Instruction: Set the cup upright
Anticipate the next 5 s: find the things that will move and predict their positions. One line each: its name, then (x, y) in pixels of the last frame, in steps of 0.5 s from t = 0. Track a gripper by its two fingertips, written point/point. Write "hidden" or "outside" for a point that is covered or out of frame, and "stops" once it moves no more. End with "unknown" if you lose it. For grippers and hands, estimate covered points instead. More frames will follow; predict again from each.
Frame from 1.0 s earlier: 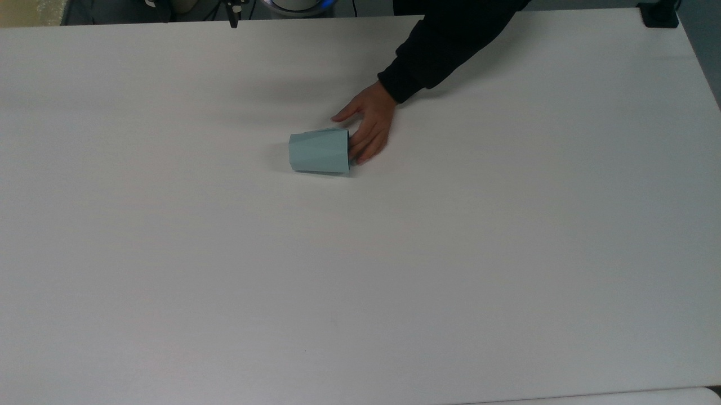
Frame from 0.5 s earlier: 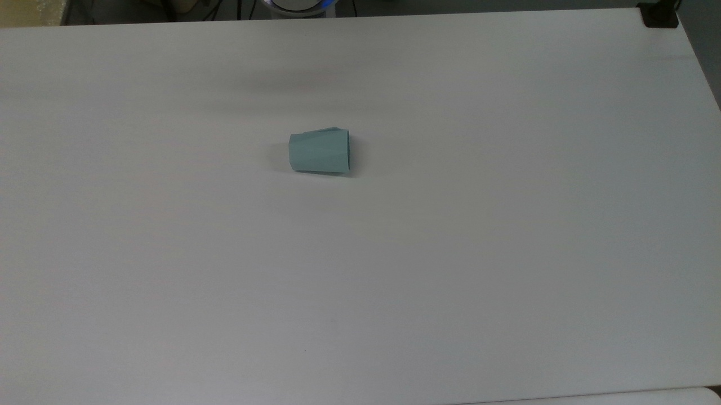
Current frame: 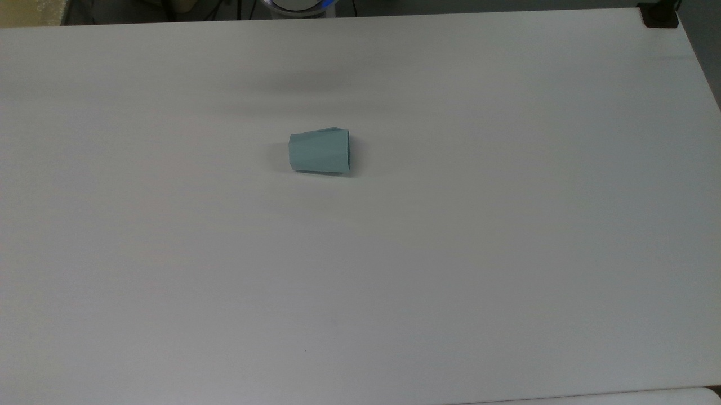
robot gripper: outside (299, 25)/(364, 45) (329, 51)/(385, 72) (359, 94)/(397, 119) (356, 117)/(385, 144) (345, 122)/(372, 153) (327, 126)/(351, 158) (316, 130)/(338, 158) (314, 143)/(319, 148) (311, 142)/(315, 147) (310, 137)/(315, 143)

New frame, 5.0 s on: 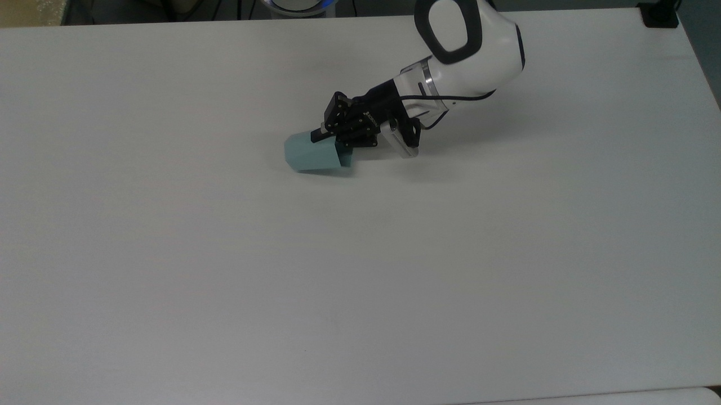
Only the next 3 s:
teal hexagonal cup: (318, 149) (321, 132) (321, 137) (309, 151) (302, 159) stops
robot gripper: (311, 138)/(315, 144) (303, 123)/(309, 126) (296, 129)/(301, 131) (284, 147)/(289, 149) (274, 153)/(285, 157) (257, 138)/(296, 152) (240, 115)/(294, 135)

